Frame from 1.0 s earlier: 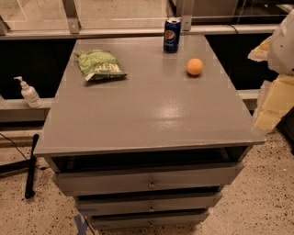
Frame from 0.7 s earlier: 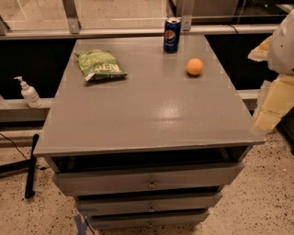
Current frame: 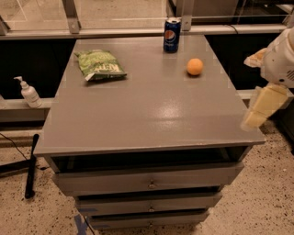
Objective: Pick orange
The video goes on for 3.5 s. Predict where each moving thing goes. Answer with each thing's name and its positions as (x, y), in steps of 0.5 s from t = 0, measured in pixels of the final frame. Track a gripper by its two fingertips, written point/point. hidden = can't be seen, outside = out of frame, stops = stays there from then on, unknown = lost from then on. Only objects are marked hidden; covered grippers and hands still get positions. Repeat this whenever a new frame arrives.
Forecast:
robot gripper: (245, 127)/(245, 62) (226, 103)/(238, 51) (210, 84)/(233, 44) (202, 77)/(228, 46) (192, 73)/(217, 50) (185, 71)/(204, 54) (184, 69)/(198, 56) (184, 68)/(193, 58)

